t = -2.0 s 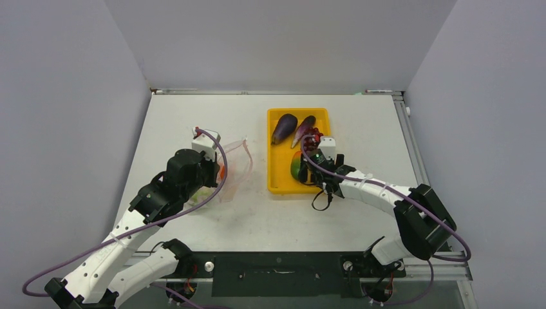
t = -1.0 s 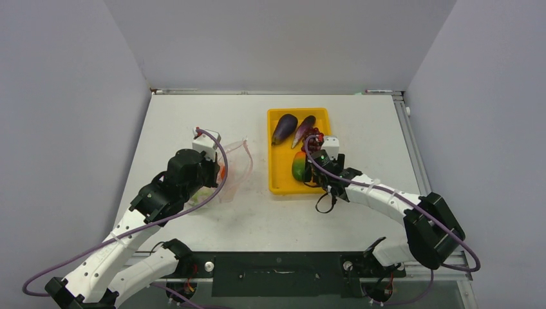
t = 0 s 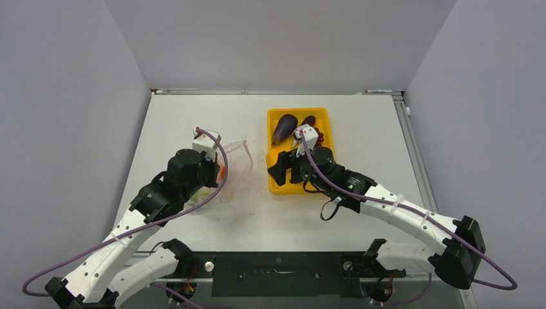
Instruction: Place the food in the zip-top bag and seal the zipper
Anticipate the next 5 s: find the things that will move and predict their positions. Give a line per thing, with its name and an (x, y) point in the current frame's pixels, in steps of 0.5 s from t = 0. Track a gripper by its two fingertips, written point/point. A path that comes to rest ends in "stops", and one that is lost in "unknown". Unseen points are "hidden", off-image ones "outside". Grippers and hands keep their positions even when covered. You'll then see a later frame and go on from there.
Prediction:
yellow bell pepper: (276, 160) (253, 160) (242, 161) (232, 164) (227, 175) (218, 186) stops
robot's right gripper: (270, 169)/(286, 162) (247, 172)/(261, 161) (233, 175)/(247, 165) (225, 174)/(240, 165) (220, 183)/(238, 172) (220, 183)/(239, 170) (237, 173)/(258, 161) (272, 156)/(295, 152) (288, 157)/(312, 157) (292, 161)/(314, 165) (287, 160)/(309, 165)

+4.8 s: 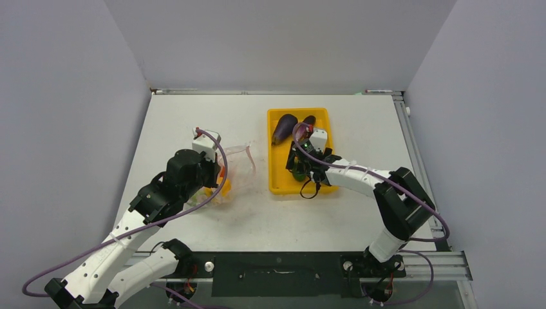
green and orange mango: (300, 166) (300, 166) (299, 166) (297, 159) (282, 152) (266, 162) (255, 173) (245, 177) (236, 175) (228, 172) (222, 172)
robot's right gripper: (291, 162)/(312, 167) (287, 160)/(308, 165) (291, 162)/(303, 165) (289, 155)/(302, 158) (279, 142)/(291, 144) (255, 167)/(266, 161) (245, 173)/(255, 165) (236, 181)/(246, 174) (227, 174)/(238, 170) (217, 169)/(229, 169) (213, 167)/(224, 170)

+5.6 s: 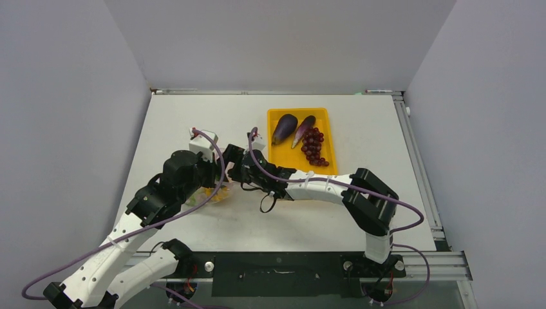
clear zip-top bag: (217, 178) (217, 178) (218, 177) (218, 177) (219, 176) (222, 173) (224, 169) (231, 164) (237, 164) stops
yellow bell pepper: (216, 191) (216, 191) (216, 190) (217, 190) (218, 188) (223, 183) (229, 178) (241, 177) (250, 175) stops
green and orange mango: (218, 172) (221, 173) (224, 174) (225, 174) (226, 172) (229, 166) (232, 161) (240, 155) (236, 158) (232, 161) (233, 163)
red-orange tomato: hidden hidden hidden hidden hidden hidden (224, 166) (231, 165) (242, 162) (246, 160) (251, 160)
pale green leafy vegetable: (196, 196) (196, 196) (196, 196) (196, 196) (198, 196) (203, 194) (210, 193) (231, 191) (246, 190) stops
robot's left gripper: (218, 166)/(218, 166) (218, 166)/(218, 166) (218, 167)/(218, 167) (218, 167)/(218, 167) (218, 167)/(218, 167) (218, 167)/(218, 167) (214, 164)/(214, 164) (209, 162)/(209, 162) (207, 162)/(207, 162) (211, 163)/(211, 163) (206, 156)/(206, 156)
robot's right gripper: (209, 167)/(225, 172) (214, 170)/(232, 170) (231, 167)/(250, 165) (247, 173)/(263, 172) (244, 176)/(250, 177) (246, 172)/(246, 172) (248, 154)/(249, 154) (247, 144)/(248, 144) (247, 140)/(247, 140) (252, 157)/(252, 157) (249, 136)/(249, 136)

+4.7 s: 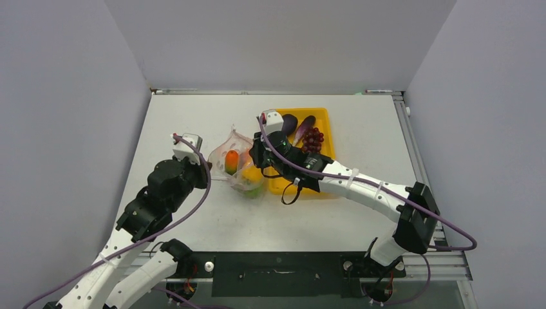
clear zip-top bag: (238, 163) (236, 162) (234, 168) (232, 167) (228, 168) stops
yellow bell pepper: (252, 174) (249, 177) (245, 178) (242, 179) (234, 180) (227, 182) stops
green and orange mango: (231, 162) (231, 164) (224, 166) (223, 165) (219, 165) (215, 165) stops
red-orange tomato: (246, 160) (248, 161) (240, 164) (236, 164) (230, 165) (224, 166) stops
pale green leafy vegetable: (251, 187) (242, 192) (228, 196) (225, 194) (216, 192) (208, 190) stops
robot's left gripper: (210, 163)/(210, 163) (203, 152)/(203, 152) (211, 165)/(211, 165) (202, 145)/(202, 145) (193, 137)/(193, 137) (207, 148)/(207, 148) (213, 152)/(213, 152) stops
robot's right gripper: (250, 152)/(250, 152) (251, 135)/(251, 135) (254, 151)/(254, 151) (247, 132)/(248, 132) (240, 132)/(240, 132) (255, 153)/(255, 153) (255, 148)/(262, 147) (258, 136)/(277, 134) (270, 127)/(295, 127) (276, 130)/(297, 133) (274, 131)/(295, 137)

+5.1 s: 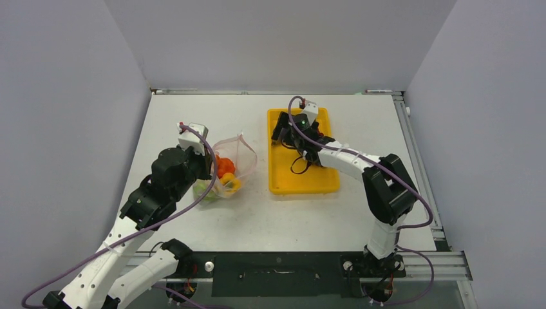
plump dark purple eggplant: (284, 128) (284, 128) (284, 129) (285, 130) (286, 133) (285, 136) (281, 140) (277, 145) (269, 157) (251, 170) (241, 169)
robot's left gripper: (212, 154)/(212, 154) (213, 154)/(213, 154) (213, 155)/(213, 155) (213, 155)/(213, 155) (213, 155)/(213, 155) (213, 155)/(213, 155) (213, 155)/(213, 155) (215, 155)/(215, 155) (216, 156)/(216, 156) (219, 157)/(219, 157) (224, 160)/(224, 160)
robot's right gripper: (274, 130)/(295, 136) (273, 124)/(292, 131) (273, 122)/(291, 130) (277, 124)/(288, 129) (278, 127)/(288, 132) (283, 126)/(295, 131) (281, 130)/(293, 132) (273, 148)/(286, 144) (268, 162)/(278, 155) (248, 175)/(258, 168) (237, 171)/(249, 167)

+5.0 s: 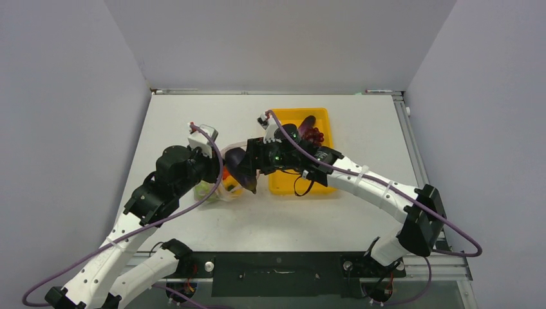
plump dark purple eggplant: (241, 169) (236, 171) (233, 173) (226, 176) (230, 175) (234, 175) stops
robot's right gripper: (237, 170)/(248, 167) (230, 165)/(242, 165) (223, 171)/(237, 171) (216, 176)/(229, 176) (220, 175)/(240, 173) (227, 172)/(249, 168) (250, 149)/(272, 144) (269, 140)/(293, 136) (276, 141)/(301, 137) (282, 142)/(304, 140) (278, 136)/(300, 136)

